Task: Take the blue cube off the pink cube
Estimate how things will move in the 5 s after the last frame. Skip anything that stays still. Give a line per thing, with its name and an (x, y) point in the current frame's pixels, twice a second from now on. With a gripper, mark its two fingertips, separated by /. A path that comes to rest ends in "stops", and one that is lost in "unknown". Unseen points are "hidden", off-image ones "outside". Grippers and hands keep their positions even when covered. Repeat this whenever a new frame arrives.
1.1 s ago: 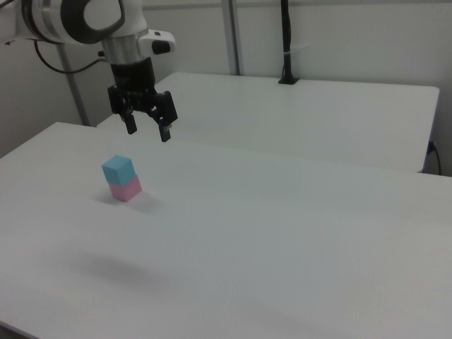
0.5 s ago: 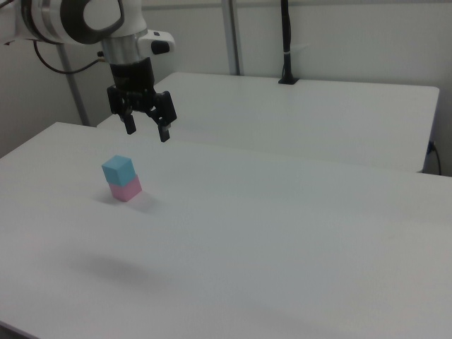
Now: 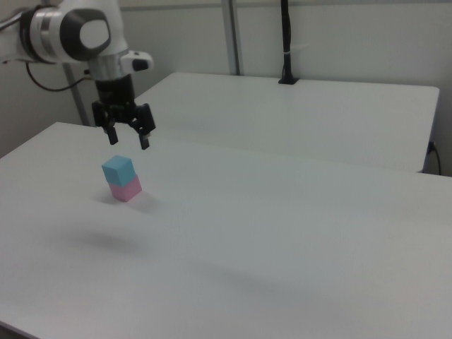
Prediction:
gripper: (145, 148)/(116, 144) (131, 153)/(107, 148) (131, 166)/(108, 161) (128, 168)/(108, 163) (125, 168)/(119, 167) (131, 168)/(115, 164) (134, 161)/(112, 156) (132, 161)/(110, 155) (128, 167)/(106, 162) (126, 173)/(105, 167) (126, 159)/(105, 151)

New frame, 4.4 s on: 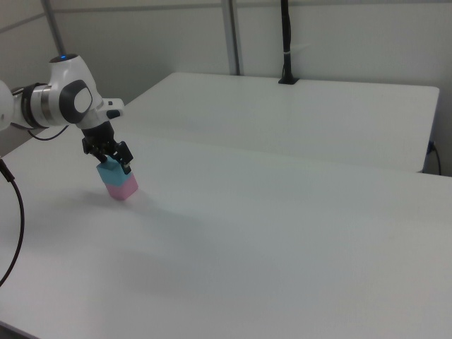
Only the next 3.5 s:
blue cube: (114, 170) (114, 170) (115, 170) (124, 183) (143, 209) (162, 236) (175, 257) (177, 265)
gripper: (126, 173)/(105, 167) (127, 163)/(105, 155) (124, 163)/(102, 156) (122, 173)/(103, 166) (118, 157)/(102, 153) (159, 218)/(140, 215) (184, 257)/(164, 254) (184, 208)/(153, 205)

